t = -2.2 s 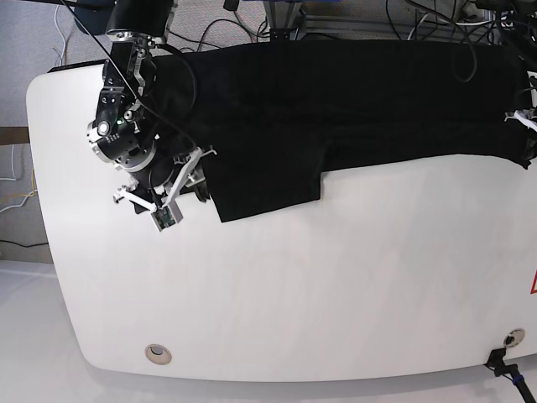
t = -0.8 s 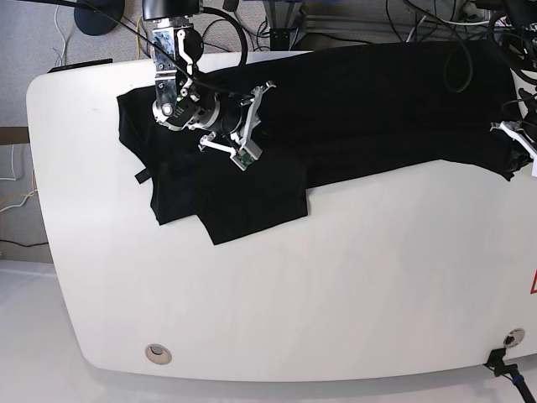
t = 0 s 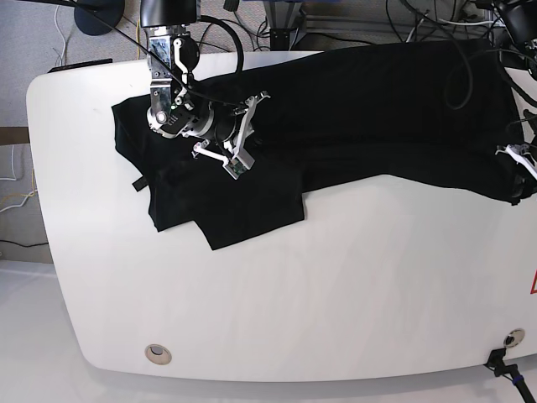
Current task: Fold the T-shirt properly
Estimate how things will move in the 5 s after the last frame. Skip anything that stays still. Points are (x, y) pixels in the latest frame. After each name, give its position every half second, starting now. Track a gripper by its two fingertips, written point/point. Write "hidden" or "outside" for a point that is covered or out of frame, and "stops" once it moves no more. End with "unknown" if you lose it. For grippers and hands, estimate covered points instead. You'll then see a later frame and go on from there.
black T-shirt with sun print: (308, 133) (306, 132) (307, 133) (308, 142) (309, 146) stops
robot's left gripper: (522, 201)/(515, 199) (533, 197)/(525, 195) (478, 125)/(478, 125) (473, 135)/(473, 135) (491, 150)/(491, 150) (518, 223)/(506, 221) (500, 246)/(489, 247) (499, 240)/(489, 242) (499, 238)/(481, 242) (482, 235)/(465, 239) (479, 234)/(478, 234)

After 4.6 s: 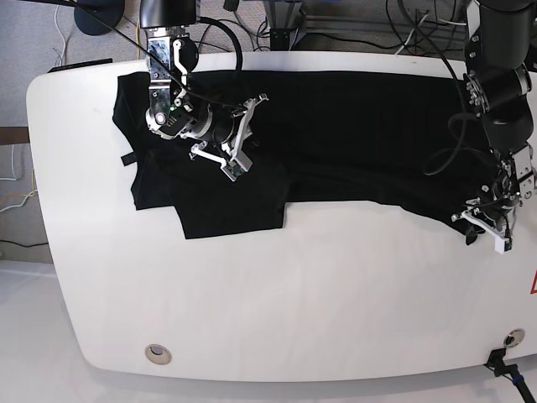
black T-shirt with sun print: (309, 146) (310, 146) (305, 142) (304, 138) (302, 134) (301, 133) (301, 133) (301, 133) (301, 133) (301, 133) (304, 142)
robot's left gripper: (478, 236)/(469, 238) (485, 234)/(484, 234) (497, 199)/(495, 199) (506, 167)/(505, 167) (521, 140)/(508, 140) outside (516, 172)/(503, 173) (516, 140)/(503, 139) (526, 107)/(512, 105) (497, 160)/(482, 157) (485, 137)/(471, 136)
robot's right gripper: (259, 147)/(258, 147) (259, 147)/(259, 147) (261, 146)/(260, 147) (261, 147)/(260, 147) (261, 149)/(261, 149) (262, 149)/(261, 149) (262, 149)/(261, 150) (267, 150)/(266, 151) (268, 151)/(268, 152) (268, 154)/(267, 154) (260, 184)/(260, 184)

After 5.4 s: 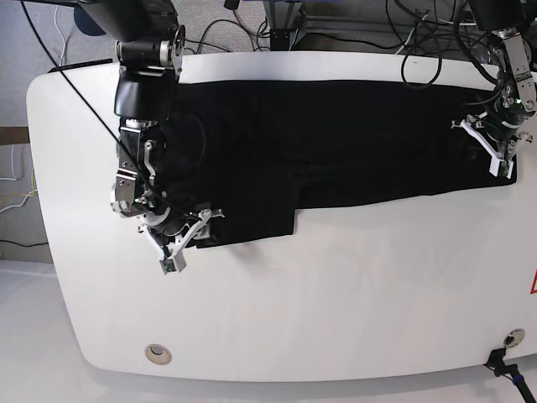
robot's left gripper: (483, 162)/(469, 160) (483, 161)/(469, 159) (482, 161)/(469, 159) (483, 161)/(469, 159) (473, 166)/(460, 163) stops
robot's right gripper: (220, 246)/(200, 249) (200, 241)/(182, 240) (218, 236)/(217, 236) (213, 237)/(212, 237) (236, 156)/(235, 157) (249, 108)/(230, 120) (200, 185)/(179, 191) (214, 185)/(192, 193) (276, 148)/(255, 161) (297, 147)/(276, 163) (231, 164)/(230, 165)

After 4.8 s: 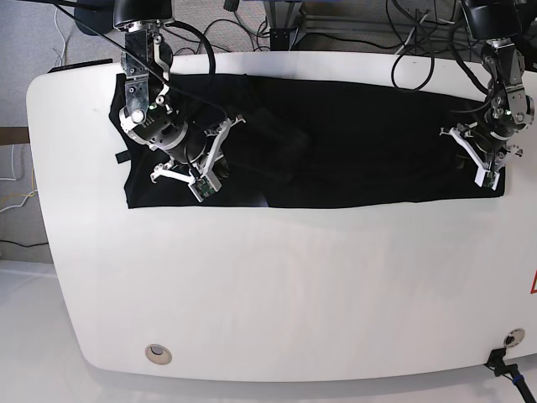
black T-shirt with sun print: (300, 143) (305, 146) (306, 146) (306, 147) (306, 148) (306, 149) (274, 149) (263, 149) (263, 149) (261, 151) (257, 154)
robot's left gripper: (471, 173)/(457, 170) (480, 163)/(467, 161) (513, 174)/(491, 172) outside/(519, 145) (500, 144)/(481, 144) (495, 151)/(493, 151) (392, 161)/(390, 160) (327, 165)/(322, 162) (296, 165)/(286, 155) (397, 187)/(381, 177) (393, 176)/(378, 170)
robot's right gripper: (230, 178)/(228, 179) (238, 158)/(237, 159) (238, 162)/(237, 162) (238, 162)/(237, 162) (238, 162)/(237, 162) (238, 162)/(237, 162) (238, 163)/(237, 163) (239, 162)/(238, 162) (239, 162)/(238, 162) (239, 169)/(238, 169) (162, 221)/(125, 219)

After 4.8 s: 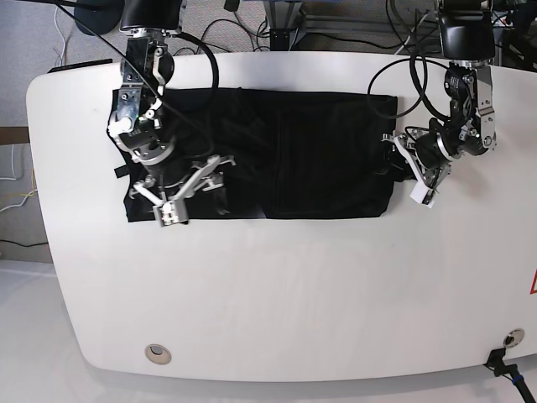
black T-shirt with sun print: (257, 154) (258, 154) (258, 154) (265, 158) (272, 161) (295, 164) (321, 167) (334, 163) (338, 157) (341, 156) (344, 154)
robot's left gripper: (390, 176)/(376, 170) (398, 175)/(383, 169) (398, 175)/(383, 169) (398, 175)/(383, 169) (401, 175)/(386, 169) (401, 175)/(387, 169) (401, 175)/(386, 168) (401, 175)/(386, 169) (404, 176)/(389, 169) (414, 188)/(398, 178) (461, 236)/(441, 225)
robot's right gripper: (231, 212)/(199, 221) (122, 190)/(90, 183) (154, 179)/(125, 174) (165, 177)/(148, 175) (181, 185)/(179, 185) (274, 198)/(272, 199) (321, 211)/(319, 212) (378, 191)/(366, 196) (327, 206)/(301, 219) (277, 170)/(250, 183) (380, 146)/(356, 165)

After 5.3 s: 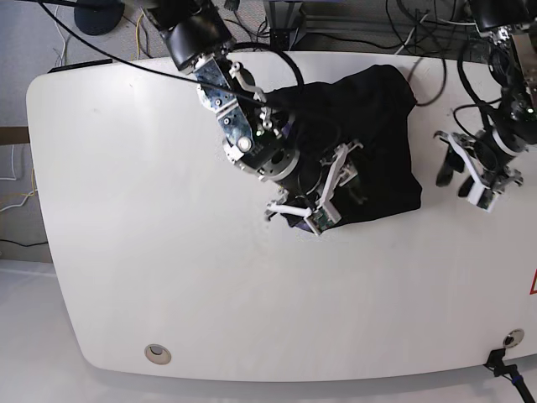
black T-shirt with sun print: (347, 151) (341, 149) (311, 164) (315, 167) (317, 168) (308, 170) (304, 170) stops
robot's left gripper: (457, 202)/(438, 192) (365, 132)/(365, 131) (368, 168)/(367, 168) (378, 209)/(378, 209) (359, 149)/(358, 149) (359, 169)/(359, 168) (390, 201)/(390, 201) (409, 116)/(408, 116) (403, 17)/(402, 17) outside outside
robot's right gripper: (365, 202)/(338, 221) (324, 209)/(323, 210) (259, 188)/(258, 188) (256, 179)/(255, 180) (282, 220)/(281, 221) (260, 181)/(259, 181) (196, 210)/(195, 210) (172, 114)/(171, 114) (182, 6)/(182, 6) outside outside

